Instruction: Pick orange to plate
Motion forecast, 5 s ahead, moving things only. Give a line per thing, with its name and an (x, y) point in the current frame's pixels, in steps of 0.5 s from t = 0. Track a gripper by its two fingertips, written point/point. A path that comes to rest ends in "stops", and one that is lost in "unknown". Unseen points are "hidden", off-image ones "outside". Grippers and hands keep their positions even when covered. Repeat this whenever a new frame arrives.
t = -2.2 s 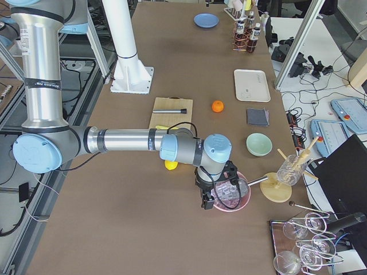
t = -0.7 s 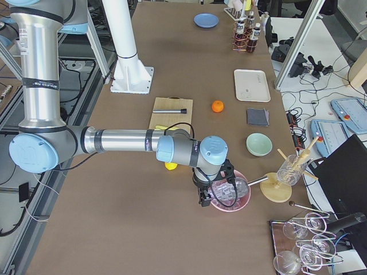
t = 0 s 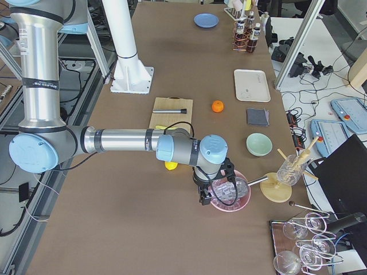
robot's left gripper: outside/(201, 4) (204, 0)/(201, 4) outside/(201, 3) outside/(201, 4) (205, 3)/(202, 7) (209, 7)/(206, 11) (208, 8)/(206, 13) (206, 9)/(204, 14) (206, 11)/(204, 15) (205, 13)/(204, 16) (207, 15)/(207, 15)
robot's right gripper: (196, 180)/(202, 200) (196, 180)/(202, 200) (194, 178)/(200, 198) (194, 177)/(199, 197) (195, 175)/(201, 195) (195, 173)/(202, 193) (197, 170)/(203, 189) (197, 168)/(203, 187) (196, 167)/(202, 186) (195, 167)/(202, 185) (197, 162)/(204, 180)

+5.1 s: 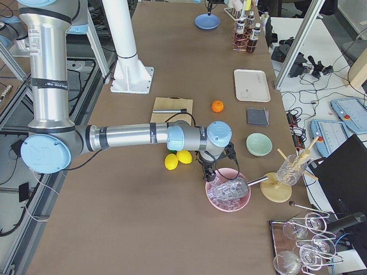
orange: (217, 106) hidden hidden hidden (217, 106) (217, 106) (217, 106) (213, 99) (206, 88) (199, 78) (192, 78)
blue plate: (207, 22) (213, 24) (213, 33) (203, 54) (194, 73) (191, 77) stops
robot's left gripper: (208, 15)/(208, 15) (216, 14)/(216, 14) (212, 24)/(212, 24) (205, 45)/(205, 45) (191, 65)/(191, 65) (189, 67)/(189, 67) (188, 68)/(188, 68) (189, 65)/(189, 68) (197, 56)/(197, 59) (203, 48)/(204, 51) (205, 47)/(205, 51)
robot's right gripper: (197, 160)/(205, 177) (201, 140)/(208, 157) (206, 117)/(211, 132) (209, 102)/(212, 115) (214, 98)/(216, 110) (216, 97)/(218, 108) (216, 101)/(218, 112) (217, 99)/(219, 108) (213, 81)/(213, 90) (199, 73)/(198, 81) (192, 74)/(191, 82)

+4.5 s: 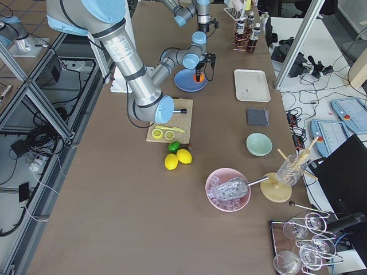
orange: (198, 77) (192, 78) (190, 78) stops
robot's left gripper: (204, 48)/(204, 51) (205, 47)/(205, 51) (205, 47)/(206, 50) (205, 47)/(205, 50) (207, 45)/(207, 48) (213, 31)/(212, 35) (211, 15)/(208, 19) (208, 7)/(205, 11) (208, 3)/(206, 7) (207, 1)/(205, 5) outside/(206, 4)
robot's right gripper: (198, 73)/(198, 81) (192, 74)/(191, 82) (189, 75)/(188, 83) (188, 75)/(188, 83) (195, 76)/(194, 86) (207, 94)/(208, 107) (209, 129)/(211, 145) (203, 171)/(206, 190) (194, 194)/(198, 215) (192, 196)/(195, 217) (195, 196)/(198, 217)

